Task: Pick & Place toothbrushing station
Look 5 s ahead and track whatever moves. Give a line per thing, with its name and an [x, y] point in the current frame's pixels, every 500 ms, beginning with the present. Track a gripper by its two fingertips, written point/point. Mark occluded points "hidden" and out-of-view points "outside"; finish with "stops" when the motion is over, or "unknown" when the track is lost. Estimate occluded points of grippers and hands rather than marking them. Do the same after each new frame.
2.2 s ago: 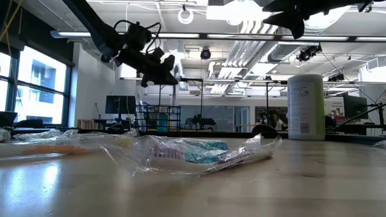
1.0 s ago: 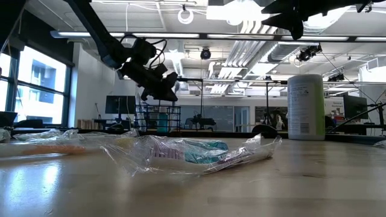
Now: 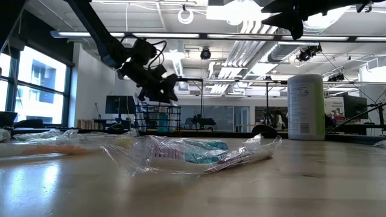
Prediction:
wrapped white toothbrush: [101, 136] [101, 136] [101, 136] [101, 136] [101, 136] [101, 136] [101, 136] [101, 136] [101, 136] [102, 136] [109, 132]
robot's left gripper: [171, 101]/[177, 99] [173, 84]/[179, 81] [166, 44]/[170, 38] [142, 43]/[141, 33] [117, 52]/[114, 40] [110, 78]/[112, 72] [108, 110]/[111, 109] [116, 118]/[123, 116] [108, 133]/[117, 133] [104, 142]/[109, 143] [108, 138]/[108, 138]
robot's right gripper: [259, 13]/[260, 22] [259, 14]/[260, 23] [259, 13]/[260, 22] [260, 13]/[260, 23] [260, 9]/[260, 20] [262, 4]/[261, 17] [263, 9]/[262, 21] [262, 14]/[261, 24] [256, 25]/[256, 35] stops

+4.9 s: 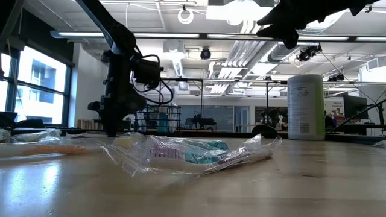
wrapped white toothbrush: [104, 136] [129, 111] [163, 76] [174, 70] [175, 80] [177, 90] [177, 97] [178, 99] [178, 101] stops
robot's left gripper: [105, 141]/[105, 141] [137, 106]/[137, 106] [177, 66]/[177, 66] [174, 68]/[174, 68] [179, 78]/[179, 78] [178, 87]/[178, 87] [179, 97]/[179, 97] [179, 100]/[179, 100] [178, 101]/[179, 101] [176, 103]/[180, 102] [174, 104]/[181, 102]
robot's right gripper: [256, 25]/[256, 35] [256, 25]/[255, 35] [256, 25]/[255, 35] [255, 26]/[255, 36] [254, 28]/[255, 37] [255, 31]/[256, 40] [255, 32]/[256, 41] [253, 33]/[254, 42] [251, 31]/[253, 40] [251, 29]/[252, 38] [250, 27]/[251, 36]

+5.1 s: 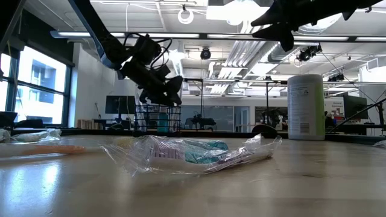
robot's left gripper: [174, 104]/[181, 102] [174, 92]/[181, 89] [170, 53]/[173, 46] outside [142, 23]/[125, 10] [153, 69]/[132, 65] [182, 60]/[163, 57] outside outside outside outside
robot's right gripper: [249, 26]/[251, 36] [250, 26]/[251, 35] [251, 19]/[250, 30] outside/[256, 7] outside outside outside outside outside [208, 40]/[217, 56] [193, 119]/[214, 131]

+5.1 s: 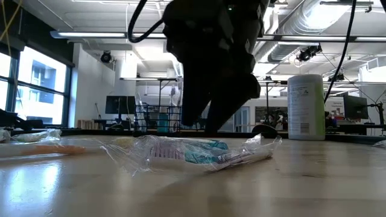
wrapped toothbrush with purple bristles: [193, 157] [193, 157] [193, 157] [202, 157] [223, 159] [248, 160] [254, 160] stops
robot's right gripper: [189, 124]/[209, 134] [177, 139]/[197, 145] [197, 184]/[209, 179] [208, 185]/[212, 184] [223, 117]/[226, 119] outside outside outside outside outside outside

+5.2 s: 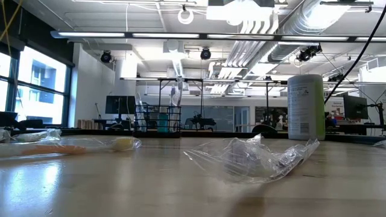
teal toothpaste tube: hidden hidden hidden hidden hidden [167, 25] [150, 50] [151, 65] [151, 80] [152, 92] [153, 96]
robot's left gripper: outside outside outside outside outside [159, 25]/[164, 22] [145, 50]/[150, 48] [149, 77]/[154, 76] [150, 85]/[154, 84] [149, 85]/[153, 84] [149, 92]/[153, 92]
robot's right gripper: outside outside outside outside outside outside outside outside outside/[283, 1] [282, 1]/[281, 8] [281, 1]/[281, 8]

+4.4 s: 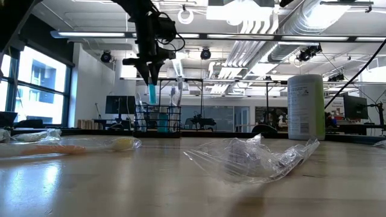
teal toothpaste tube: [152, 92] [153, 95] [154, 99] [154, 102] [154, 105] [154, 108] [154, 108] [154, 111] [155, 117] stops
robot's left gripper: [149, 85]/[153, 84] [147, 91]/[152, 91] [150, 92]/[155, 92] [151, 101]/[155, 101] [151, 102]/[155, 102] [150, 102]/[155, 102] [150, 102]/[155, 102] [149, 105]/[154, 105] [151, 109]/[156, 109] [150, 109]/[158, 109] [151, 105]/[158, 105]
robot's right gripper: [283, 0]/[282, 7] [281, 2]/[281, 8] [280, 1]/[280, 8] [279, 2]/[280, 8] [277, 5]/[278, 10] [275, 7]/[276, 12] stops

